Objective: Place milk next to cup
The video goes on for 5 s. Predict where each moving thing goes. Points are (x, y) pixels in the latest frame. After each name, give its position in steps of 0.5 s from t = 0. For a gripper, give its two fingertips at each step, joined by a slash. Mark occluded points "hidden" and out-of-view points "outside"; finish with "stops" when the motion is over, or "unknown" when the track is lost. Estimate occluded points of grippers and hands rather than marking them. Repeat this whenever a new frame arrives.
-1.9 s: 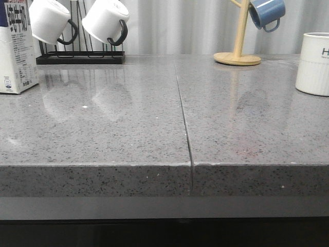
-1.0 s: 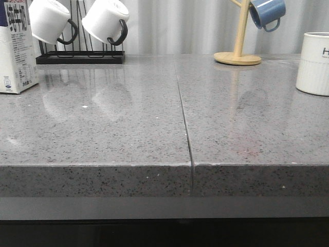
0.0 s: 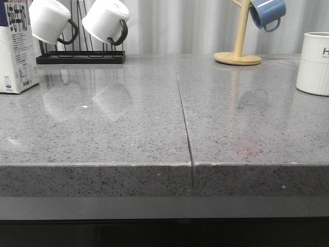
white HOME mug: (323, 64) (323, 64) (322, 63) (269, 63) (217, 63) (182, 66) (185, 67) stops
robot's right gripper: outside outside outside outside (233, 38)/(234, 38) (202, 64)/(203, 64) (197, 68)/(212, 66) (238, 46)/(250, 46) outside outside outside

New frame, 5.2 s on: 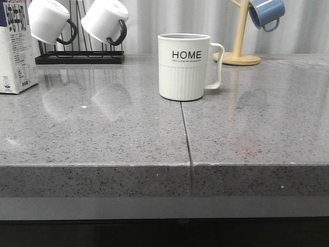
blue and white milk carton: (11, 44) (11, 44) (11, 44) (11, 44) (11, 44) (11, 44) (12, 41) (35, 33) (97, 37) (130, 44) (131, 44)
robot's left gripper: outside outside outside outside outside outside/(5, 27) outside/(7, 31) (19, 13)/(46, 12) (95, 11)/(121, 8) (125, 22)/(152, 19) (120, 27)/(159, 23)

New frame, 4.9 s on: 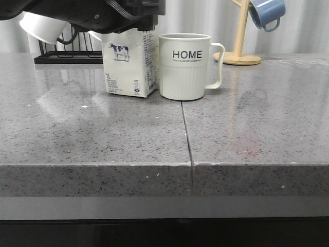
robot's left gripper: (122, 24)/(156, 20) (111, 24)/(151, 19) outside outside outside outside outside outside stops

